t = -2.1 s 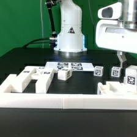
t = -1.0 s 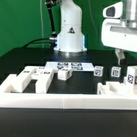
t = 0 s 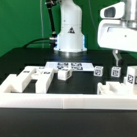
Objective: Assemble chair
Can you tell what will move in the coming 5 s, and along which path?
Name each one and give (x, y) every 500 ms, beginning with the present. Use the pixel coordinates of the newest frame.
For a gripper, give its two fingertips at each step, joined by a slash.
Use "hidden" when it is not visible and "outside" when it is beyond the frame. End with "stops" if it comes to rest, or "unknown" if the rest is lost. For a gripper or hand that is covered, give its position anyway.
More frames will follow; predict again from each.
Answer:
gripper: (123, 66)/outside (124, 66)/outside (125, 66)/outside (125, 68)/outside (126, 70)/outside (129, 71)/outside (131, 71)/outside (130, 70)/outside stops

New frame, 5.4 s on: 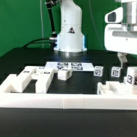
gripper: (127, 69)/outside (125, 69)/outside (125, 70)/outside (125, 71)/outside (129, 71)/outside (130, 71)/outside (129, 71)/outside (130, 71)/outside (131, 70)/outside (134, 70)/outside (128, 69)/outside

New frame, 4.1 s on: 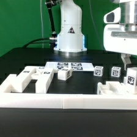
gripper: (132, 70)/outside (133, 70)/outside (128, 69)/outside (125, 69)/outside (124, 71)/outside (124, 71)/outside (125, 72)/outside (130, 71)/outside stops

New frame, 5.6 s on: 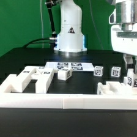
gripper: (131, 70)/outside (128, 70)/outside (127, 70)/outside (124, 71)/outside (123, 71)/outside (121, 72)/outside (128, 72)/outside (128, 72)/outside (128, 71)/outside (128, 70)/outside (131, 70)/outside

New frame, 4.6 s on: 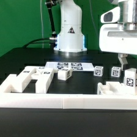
gripper: (128, 70)/outside (131, 70)/outside (132, 70)/outside (126, 70)/outside (124, 70)/outside (122, 73)/outside (123, 75)/outside (128, 74)/outside (129, 74)/outside (129, 73)/outside (130, 73)/outside

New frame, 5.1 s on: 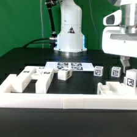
gripper: (130, 73)/outside (133, 73)/outside (134, 73)/(136, 75) (132, 71)/outside (130, 71)/outside (128, 64)/outside (127, 61)/outside (103, 54)/(127, 55) (83, 55)/(106, 56) (56, 55)/(76, 57) (50, 57)/(69, 59)

